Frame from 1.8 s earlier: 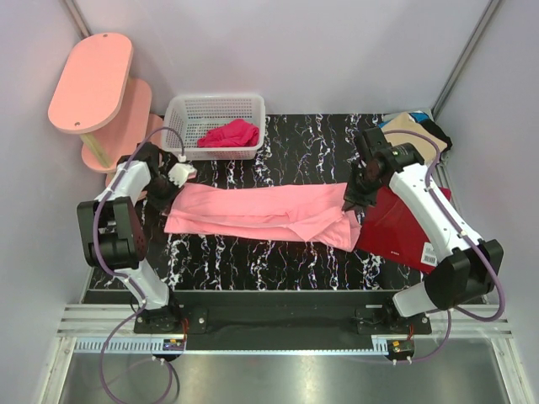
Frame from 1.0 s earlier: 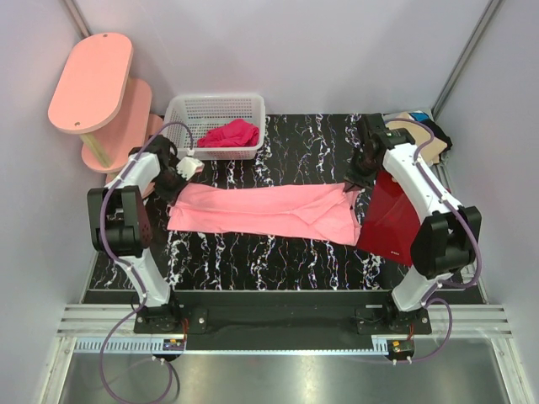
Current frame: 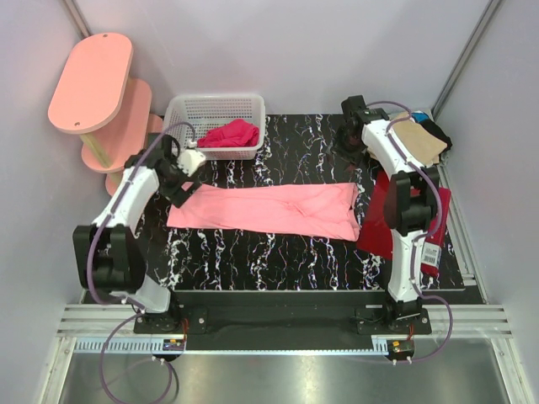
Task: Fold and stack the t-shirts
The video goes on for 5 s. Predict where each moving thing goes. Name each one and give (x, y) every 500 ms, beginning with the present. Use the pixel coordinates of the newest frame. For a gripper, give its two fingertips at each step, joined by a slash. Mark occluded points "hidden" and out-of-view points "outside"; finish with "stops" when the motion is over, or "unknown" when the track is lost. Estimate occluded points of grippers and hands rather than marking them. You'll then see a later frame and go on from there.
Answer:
robot's left gripper: (163, 184)/(183, 203) (177, 208)/(194, 226) (168, 211)/(186, 228) (160, 216)/(179, 233) (164, 193)/(183, 214) (187, 209)/(203, 225) (185, 215)/(202, 232) stops
robot's right gripper: (330, 162)/(345, 170) (319, 196)/(333, 202) (324, 224)/(337, 228) (338, 217)/(350, 223) (322, 195)/(334, 200) (300, 205)/(311, 208) (297, 213)/(304, 214) (285, 212)/(298, 208) (298, 209)/(305, 206) (296, 211)/(305, 207) (292, 214)/(301, 209)

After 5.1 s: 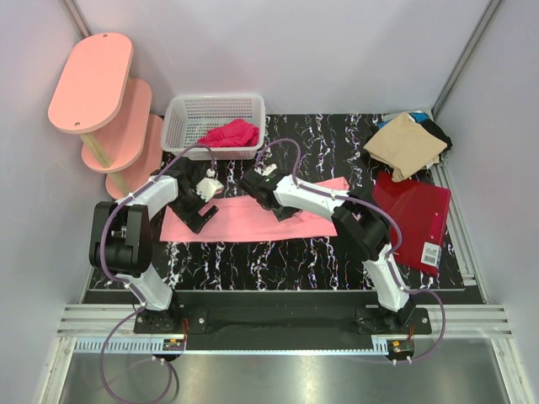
robot's left gripper: (181, 214)/(198, 232) (181, 214)/(198, 232) (179, 213)/(197, 230) (179, 212)/(196, 230) (179, 212)/(196, 230) (178, 213)/(195, 231) (168, 210)/(186, 229) (171, 216)/(188, 234) (159, 225)/(177, 241) (156, 225)/(175, 242) (154, 225)/(173, 242)
robot's right gripper: (292, 215)/(301, 210) (293, 213)/(299, 210) (296, 213)/(298, 211) (296, 197)/(296, 197) (296, 197)/(298, 196) (295, 198)/(317, 195) (304, 215)/(325, 220) (316, 216)/(335, 222) (316, 220)/(335, 226) (306, 196)/(325, 203) (302, 206)/(319, 213)

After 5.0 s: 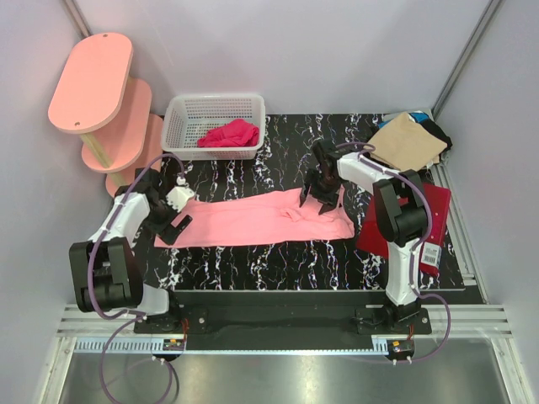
light pink t-shirt: (259, 218) (256, 213) (258, 205) (271, 193) (275, 189) (277, 188) (278, 189) (280, 193) (282, 196) stops
robot's left gripper: (154, 225)/(173, 242) (154, 226)/(174, 243) (176, 202)/(193, 220) (174, 217)/(190, 235) (183, 214)/(199, 233) (193, 204)/(208, 222) (194, 204)/(209, 223) (205, 219)/(217, 241) (218, 229)/(229, 252) (226, 238)/(235, 262) (217, 230)/(229, 253)
robot's right gripper: (301, 206)/(319, 213) (300, 200)/(318, 206) (298, 177)/(315, 183) (310, 157)/(327, 163) (312, 154)/(330, 162) (309, 145)/(328, 152) (315, 148)/(335, 155) (327, 162)/(346, 171) (323, 154)/(341, 163) (323, 153)/(341, 162) (326, 146)/(342, 154)

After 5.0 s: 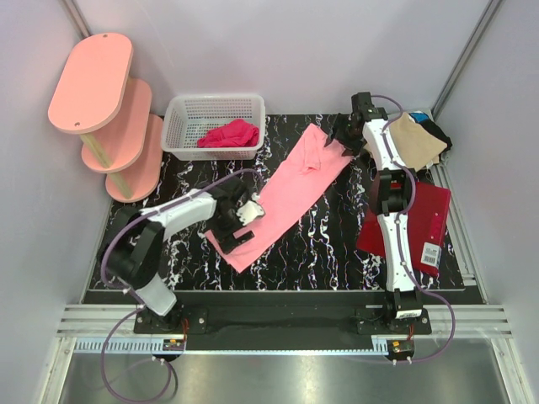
light pink t-shirt: (286, 195) (285, 195) (285, 195) (285, 195) (285, 195) (285, 195) (284, 196) (279, 201) (271, 208) (277, 203) (282, 199)
robot's left gripper: (217, 230)/(229, 253) (198, 220)/(215, 241) (132, 209)/(159, 210) (140, 214)/(164, 213) (142, 215)/(165, 214) (144, 218)/(166, 218) stops
robot's right gripper: (326, 146)/(342, 154) (323, 136)/(341, 144) (240, 181)/(262, 169) (231, 250)/(244, 231) (221, 260)/(233, 242) (224, 251)/(235, 239) (228, 247)/(231, 243) (226, 252)/(226, 252) (213, 251)/(213, 251) (245, 228)/(245, 228) (253, 213)/(253, 213)

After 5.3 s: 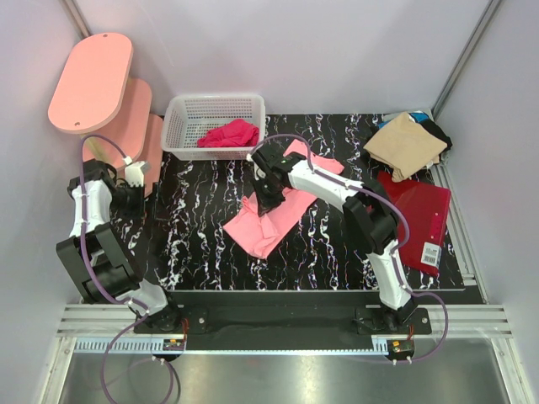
robot's right gripper: (261, 214)/(261, 214) (266, 210)/(283, 206) (275, 190)/(294, 186) (250, 244)/(265, 234) (238, 256)/(252, 243) (254, 231)/(270, 221) (266, 194)/(282, 190) (260, 206)/(275, 202) (269, 198)/(284, 195) (268, 206)/(281, 204) (275, 208)/(275, 208)

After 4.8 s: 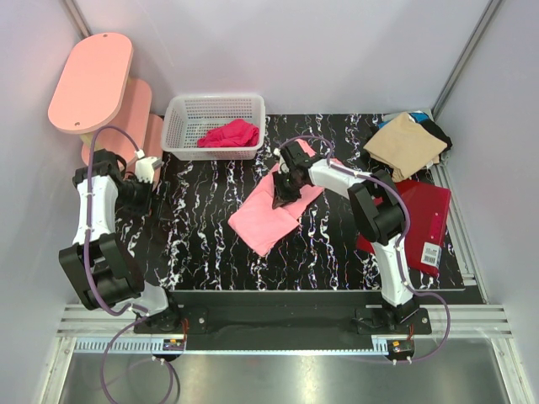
robot's right gripper: (274, 207)/(276, 207) (273, 205)/(273, 205) (270, 192)/(270, 192) (283, 192)/(283, 192) (280, 188)/(298, 186) (245, 209)/(264, 199) (246, 229)/(261, 219) (247, 234)/(263, 223) (233, 246)/(248, 230) (242, 246)/(252, 231) (246, 239)/(255, 226)

